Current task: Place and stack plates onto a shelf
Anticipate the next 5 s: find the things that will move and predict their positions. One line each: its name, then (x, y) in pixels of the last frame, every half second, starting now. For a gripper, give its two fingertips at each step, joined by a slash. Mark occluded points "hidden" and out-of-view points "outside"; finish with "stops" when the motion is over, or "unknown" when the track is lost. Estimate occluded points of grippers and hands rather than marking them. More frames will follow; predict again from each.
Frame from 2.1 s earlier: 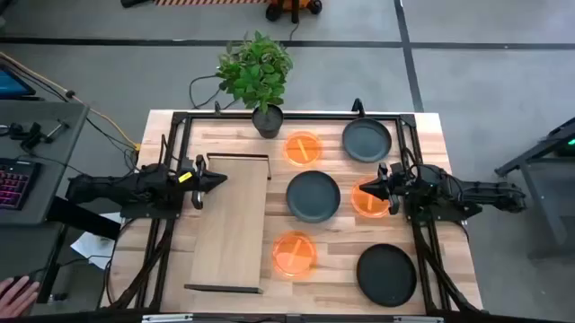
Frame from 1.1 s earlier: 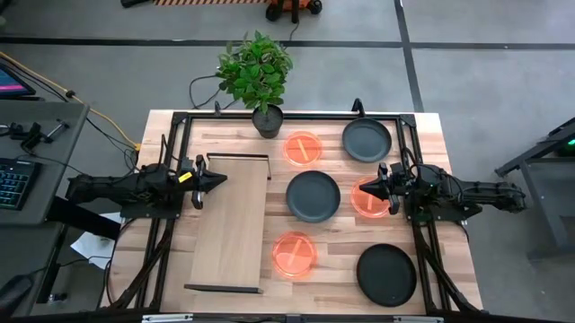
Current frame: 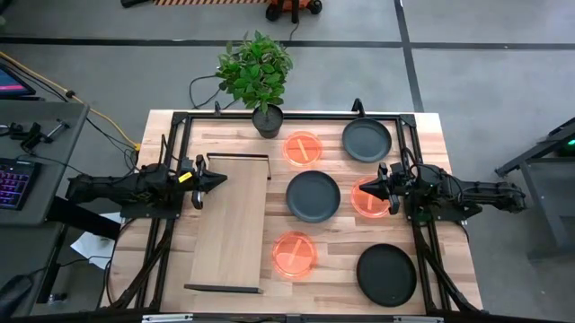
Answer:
dark gray plate: (367, 140) (367, 140) (367, 140) (367, 140) (367, 140) (367, 140) (368, 140) (376, 143) (353, 129) (274, 160) (256, 178)
robot's right gripper: (360, 188)/(360, 188) (360, 188)/(360, 188) (360, 187)/(360, 187) (389, 134)/(389, 134) (358, 147)/(362, 147) (347, 159)/(356, 155) (349, 160)/(358, 156) (359, 157)/(360, 157) (333, 142)/(333, 142) (289, 183)/(289, 183) (272, 199)/(272, 199)

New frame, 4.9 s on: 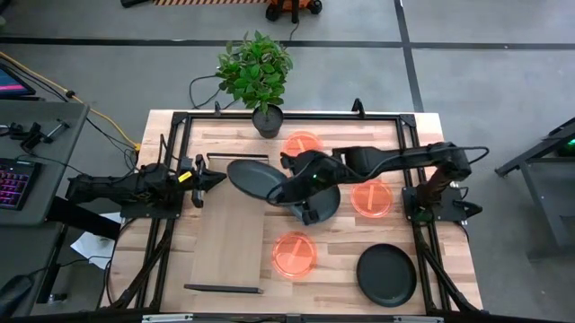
dark gray plate: (258, 180) (248, 169) (228, 180) (235, 182) stops
robot's left gripper: (225, 176)/(225, 176) (190, 159)/(190, 159) (189, 141)/(189, 141) (199, 137)/(199, 137) stops
robot's right gripper: (276, 201)/(276, 201) (257, 194)/(257, 194) (246, 204)/(246, 204) (252, 206)/(252, 206) (251, 212)/(247, 204) (306, 196)/(306, 186) (323, 182)/(330, 180) (320, 149)/(326, 151) (310, 148)/(316, 150) (313, 147)/(313, 147) (313, 139)/(313, 139)

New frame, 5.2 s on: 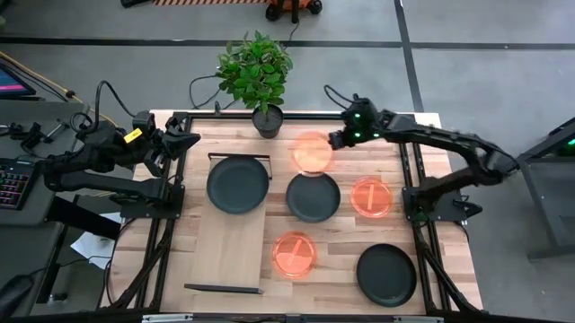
translucent orange plate: (312, 153) (287, 196) (250, 236) (231, 247) stops
robot's right gripper: (329, 143)/(329, 143) (310, 184)/(310, 184) (260, 215)/(260, 215) (240, 224)/(240, 224) (239, 224)/(241, 222) (268, 208)/(271, 202) (324, 201)/(329, 198) (336, 183)/(341, 183) (331, 189)/(337, 188) (329, 193)/(330, 193) (326, 189)/(326, 189)

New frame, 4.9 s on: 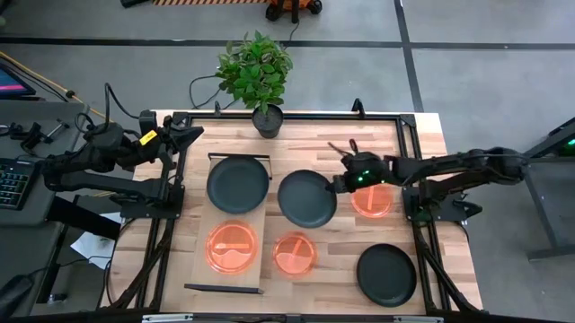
dark gray plate: (307, 198) (287, 181) (252, 179) (237, 180) (237, 183) stops
translucent orange plate: (371, 197) (371, 197) (371, 197) (371, 197) (371, 197) (371, 197) (371, 197) (371, 197) (370, 195) (366, 195) (357, 196)
robot's right gripper: (325, 189)/(325, 189) (308, 168)/(308, 168) (265, 161)/(265, 161) (260, 164)/(260, 164) (257, 167)/(262, 164) (274, 176)/(278, 171) (327, 195)/(332, 188) (358, 216)/(365, 215) (373, 198)/(380, 200) (368, 197)/(368, 197) (336, 195)/(336, 195)

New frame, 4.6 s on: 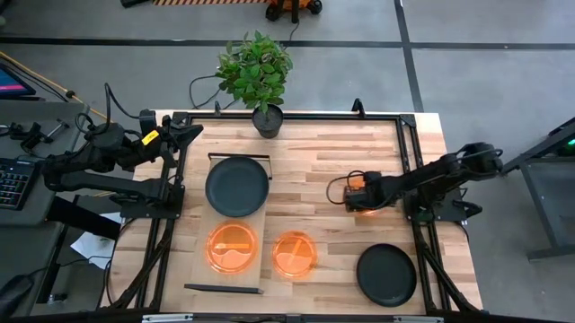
translucent orange plate: (365, 196) (355, 196) (347, 196) (342, 194) (338, 192) (324, 183) (276, 198) (240, 224) (229, 243) stops
robot's right gripper: (361, 197)/(361, 197) (336, 193)/(336, 193) (367, 193)/(370, 193) (361, 194)/(368, 197) (358, 191)/(358, 192) (344, 182)/(344, 182) (300, 182)/(300, 182) (253, 220)/(253, 220) (244, 224)/(244, 224) (242, 232)/(246, 223) (261, 230)/(264, 218)

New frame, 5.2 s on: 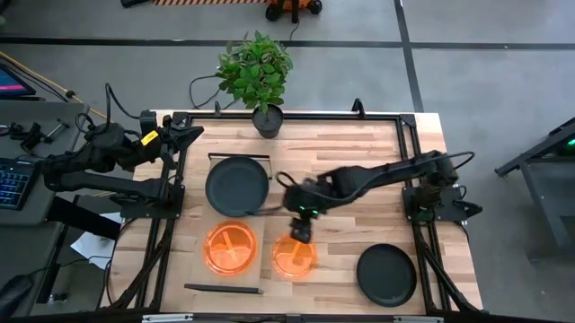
black plate: (386, 275) (386, 275) (386, 275) (386, 275) (386, 275) (359, 285) (314, 259) (260, 206) (234, 181) (236, 183) (237, 186)
robot's right gripper: (290, 225)/(293, 212) (352, 246)/(359, 238) (376, 250)/(380, 239) (378, 252)/(378, 240) (379, 247)/(379, 247) (367, 260)/(367, 260) (330, 253)/(330, 253) (280, 181)/(280, 181) (261, 168)/(261, 168) (262, 170)/(264, 169) (271, 177)/(277, 169)

